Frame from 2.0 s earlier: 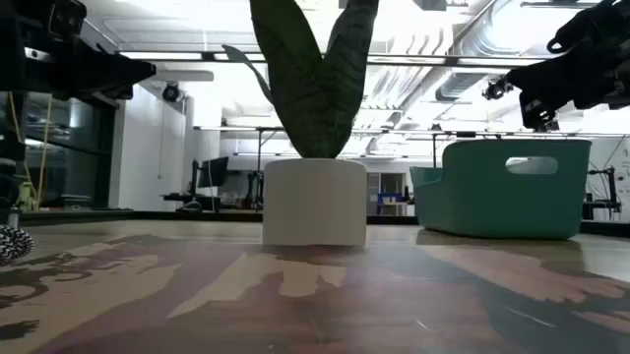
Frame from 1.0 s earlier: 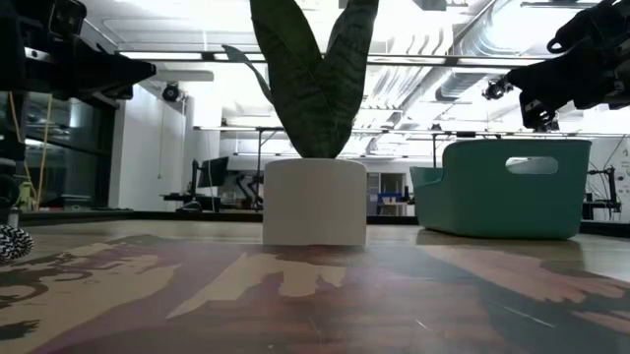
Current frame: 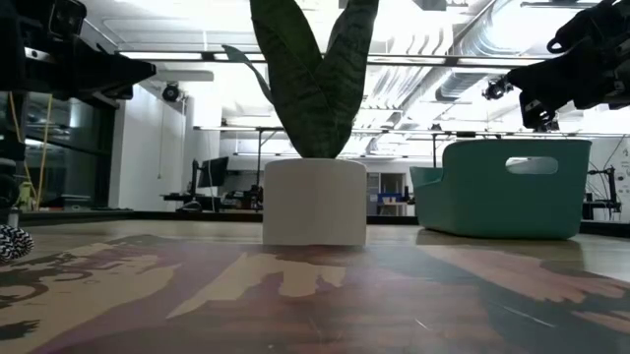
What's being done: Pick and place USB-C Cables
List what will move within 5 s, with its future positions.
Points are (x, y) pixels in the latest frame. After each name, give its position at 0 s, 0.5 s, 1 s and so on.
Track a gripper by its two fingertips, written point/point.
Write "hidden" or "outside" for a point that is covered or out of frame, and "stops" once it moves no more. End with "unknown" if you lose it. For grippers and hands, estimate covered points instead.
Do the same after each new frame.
robot's left gripper: (161, 74)/(161, 74) (161, 74)/(161, 74) (161, 74)/(161, 74) (161, 74)/(161, 74) (161, 74)/(161, 74) (161, 74)/(161, 74) (161, 74)/(161, 74) (161, 74)/(161, 74) (166, 78)/(156, 70) (169, 80)/(153, 66) (171, 4)/outside

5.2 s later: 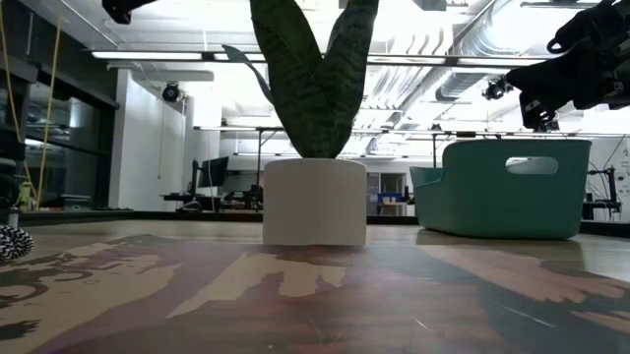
black-and-white braided cable: (12, 243) (12, 243) (12, 243) (12, 243) (13, 182) (14, 107) (15, 31) hidden (201, 11) (202, 12) (217, 16)
robot's left gripper: outside (181, 19)/outside (159, 82)/(130, 52) outside outside outside (29, 59)/(28, 59) outside outside (212, 0)/(212, 0) (214, 3)/(214, 3)
robot's right gripper: (507, 79)/(507, 79) (507, 79)/(507, 79) (507, 79)/(507, 79) (507, 79)/(507, 79) (507, 79)/(507, 79) (507, 79)/(507, 79) (507, 74)/(507, 74) (501, 70)/(501, 70) (501, 70)/(501, 70) (501, 66)/(501, 66) outside

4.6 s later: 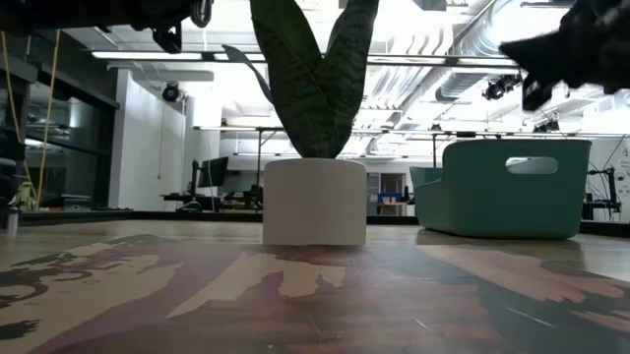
black-and-white braided cable: (202, 12) (221, 17) (240, 22) (255, 26) hidden hidden hidden hidden hidden hidden hidden
robot's left gripper: (212, 0)/(212, 0) (215, 5)/(215, 5) (223, 12)/(223, 12) (289, 27)/(289, 27) (333, 48)/(333, 48) (334, 43)/(334, 43) (336, 35)/(336, 35) (341, 20)/(341, 20) (339, 29)/(339, 29) (338, 32)/(339, 31) (291, 31)/(292, 17)
robot's right gripper: (500, 44)/(500, 44) outside (461, 13)/(460, 16) (393, 5)/(394, 28) outside/(348, 12) (340, 4)/(347, 23) outside/(345, 15) outside outside outside (369, 26)/(369, 26)

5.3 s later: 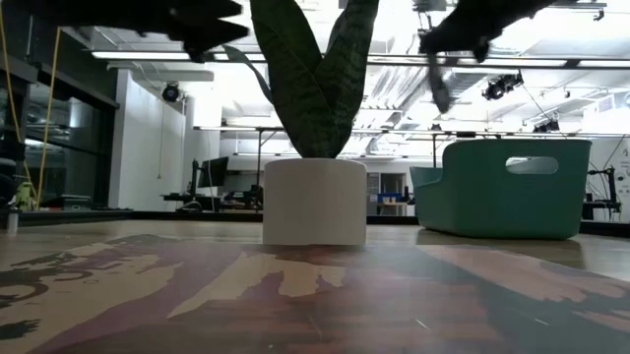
black-and-white braided cable: (433, 59) (478, 48) (473, 51) (468, 53) (478, 148) (512, 165) hidden hidden hidden hidden hidden
robot's left gripper: (247, 32)/(245, 18) (218, 18)/(214, 2) (219, 22)/(216, 6) (219, 22)/(216, 7) (219, 22)/(216, 7) (219, 22)/(216, 7) (219, 22)/(216, 7) (219, 22)/(216, 7) (219, 22)/(216, 7) (219, 24)/(216, 9) (220, 39)/(217, 16)
robot's right gripper: (423, 45)/(423, 46) (466, 24)/(466, 24) (464, 22)/(464, 22) (456, 48)/(456, 48) (466, 154)/(466, 154) (474, 208)/(474, 208) (478, 228)/(482, 226) (479, 228)/(484, 227) (483, 223)/(493, 218) (460, 155)/(471, 156) (426, 2)/(422, 24)

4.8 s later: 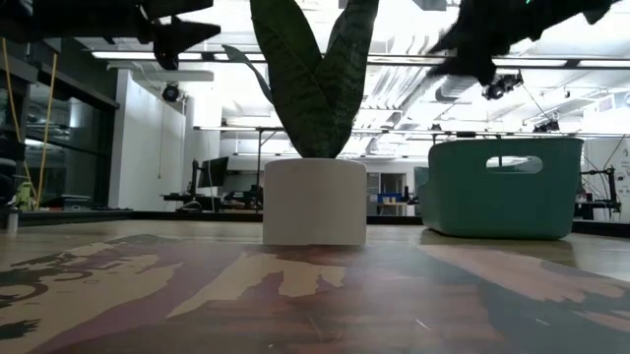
robot's left gripper: (219, 29)/(216, 9) (220, 38)/(216, 17) (220, 30)/(213, 11) (218, 21)/outside stops
robot's right gripper: (425, 52)/(426, 71) outside/(421, 15) outside/(421, 15) outside/(461, 38) outside outside outside outside outside outside outside

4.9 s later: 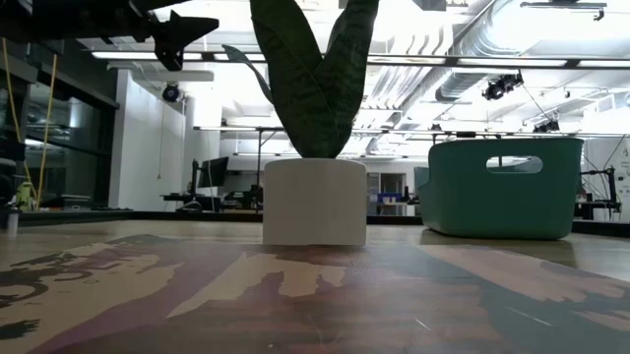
dark coiled cable: hidden hidden (577, 9) (517, 14) (458, 19) (432, 25) (429, 29) (428, 29) (417, 29) (398, 31) (415, 31)
robot's left gripper: (219, 24)/(209, 1) (219, 24)/(209, 1) (219, 24)/(209, 1) (219, 20)/outside (217, 2)/outside (218, 8)/outside (217, 6)/outside (218, 17)/(212, 2) (245, 24)/(241, 1) (332, 19)/outside (342, 40)/(346, 21)
robot's right gripper: outside outside outside (500, 9)/(500, 9) (429, 12)/(429, 12) (423, 28)/(423, 28) (420, 39)/(420, 39) (420, 38)/(420, 39) (410, 44)/(410, 44) (380, 40)/(380, 40) (385, 63)/(385, 63)

